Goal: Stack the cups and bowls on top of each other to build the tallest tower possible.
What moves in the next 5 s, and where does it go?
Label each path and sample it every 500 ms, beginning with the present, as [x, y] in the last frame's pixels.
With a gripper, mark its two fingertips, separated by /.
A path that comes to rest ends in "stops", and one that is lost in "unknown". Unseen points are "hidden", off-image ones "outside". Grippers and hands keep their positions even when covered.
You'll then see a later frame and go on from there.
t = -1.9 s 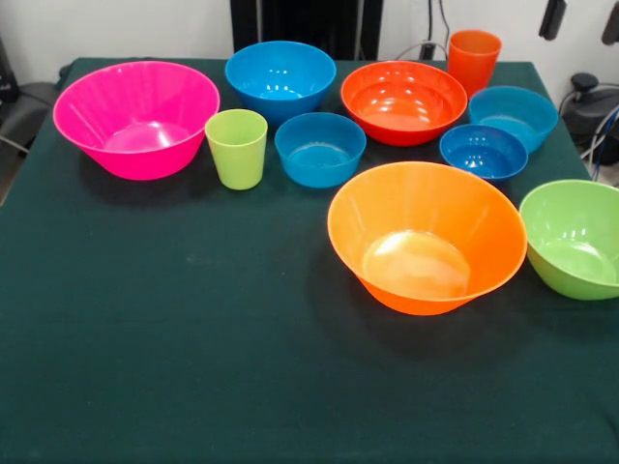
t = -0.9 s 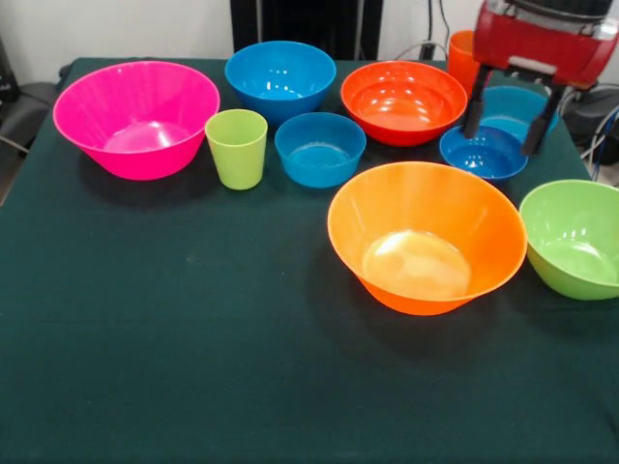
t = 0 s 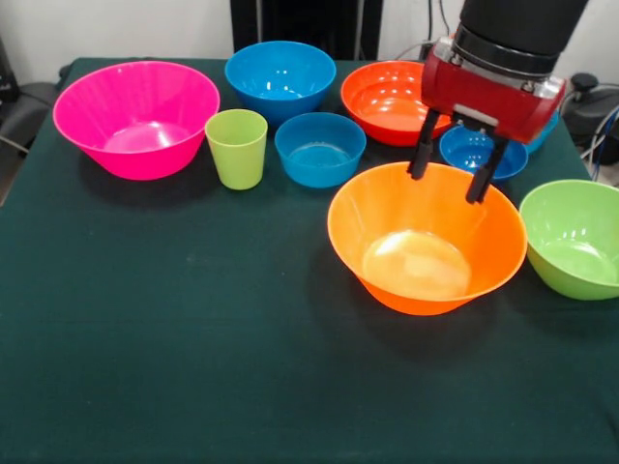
large orange bowl: [427, 237] [427, 237] [427, 237] [427, 237] [427, 237] [427, 237] [427, 237] [427, 237] [427, 237] [382, 226] [384, 230]
gripper: [470, 199]/[427, 180] [535, 225]/[489, 207] [563, 260]/[513, 241] [533, 303]/[485, 281] [479, 316]/[436, 290] [440, 307]/[402, 278] [453, 319]/[418, 289] [471, 314]/[443, 281] [440, 322]/[417, 289] [404, 327]/[393, 307] [399, 309]/[396, 304]

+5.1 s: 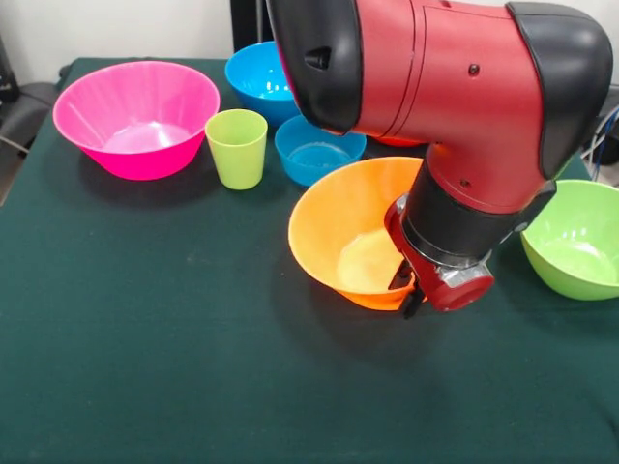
large orange bowl: [386, 232] [374, 250] [376, 299] [439, 336] [566, 334] hidden hidden hidden hidden hidden [617, 224]
gripper: [400, 309]/[398, 305] [397, 306]/[397, 306] [394, 324]/[394, 324] [459, 341]/[459, 341] outside outside outside outside outside outside outside

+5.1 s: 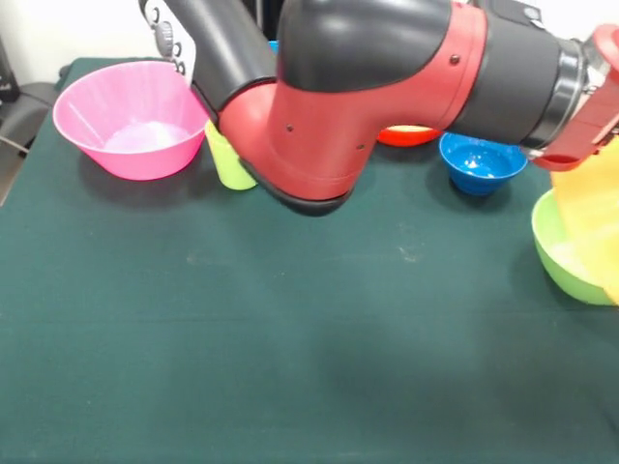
large orange bowl: [617, 224] [597, 227] [579, 238] [563, 244] [550, 243] [538, 247] [504, 265] [473, 279] [452, 285] [462, 277] [488, 251]
light green bowl: [595, 243] hidden hidden hidden hidden [617, 257] stops
gripper: outside outside outside [608, 159]/[608, 159] [591, 160]/[591, 160] [577, 170]/[577, 170] [536, 184]/[536, 184] [502, 193]/[502, 193] [485, 203]/[485, 203] [487, 198]/[487, 198] [505, 181]/[505, 181]

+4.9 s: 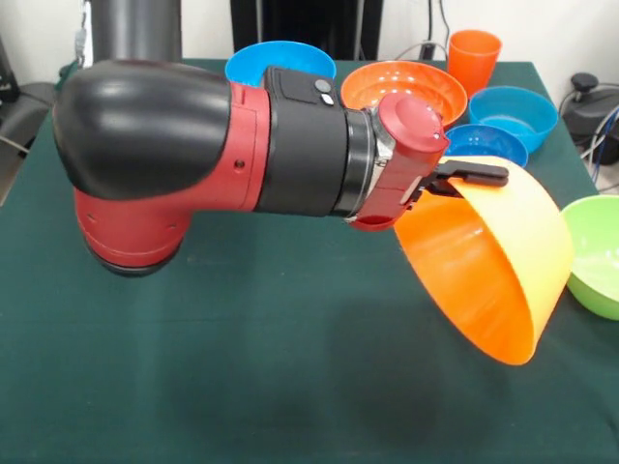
large orange bowl: [486, 253] [500, 242] [501, 254] [491, 265] [483, 263] [475, 257] [473, 257] [470, 254] [458, 250] [449, 245] [447, 246]
gripper: [505, 181]/[505, 181] [515, 179]/[515, 179] [514, 193]/[514, 193] [501, 204]/[501, 204] [486, 195]/[486, 195] [475, 193]/[475, 193] [475, 194]/[475, 194] [468, 191]/[468, 191] [444, 185]/[444, 185] [433, 178]/[433, 178] [433, 183]/[433, 183]

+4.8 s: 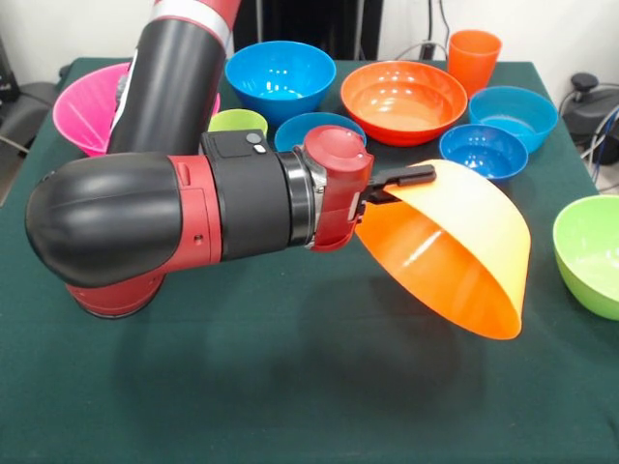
large orange bowl: [446, 244] [449, 248] [456, 251] [461, 251] [461, 251] [460, 253] [451, 258] [436, 268] [411, 300] [386, 317] [370, 322]
gripper: [431, 180]/[431, 180] [436, 186]/[436, 186] [445, 190]/[445, 190] [452, 185]/[437, 218] [453, 184]/[438, 217] [450, 188]/[434, 220] [433, 206]/[411, 240] [402, 229]/[377, 263] [372, 273]/[344, 303] [353, 294]/[320, 324] [338, 299]/[302, 329]

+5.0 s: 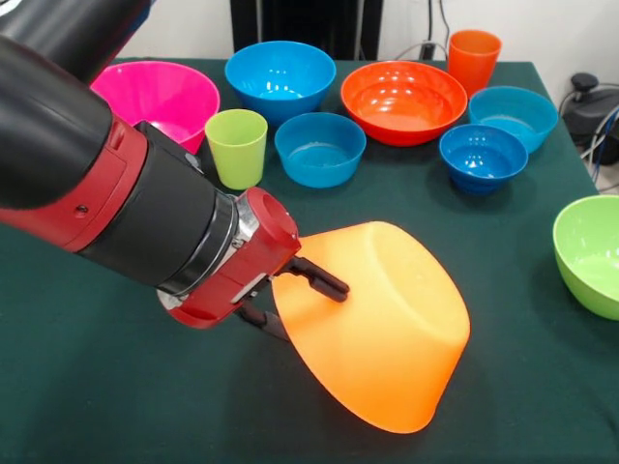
large orange bowl: [370, 322] [368, 319] [361, 318] [356, 319] [354, 322] [338, 375] stops
gripper: [340, 298]/[304, 328] [332, 298]/[303, 323] [325, 294]/[291, 322] [312, 299]/[278, 326] [309, 303]/[275, 330] [279, 354]/[239, 377] [263, 363]/[223, 384] [267, 332]/[228, 354] [305, 170]/[256, 195] [372, 41]/[367, 42] [426, 22]/[426, 22]

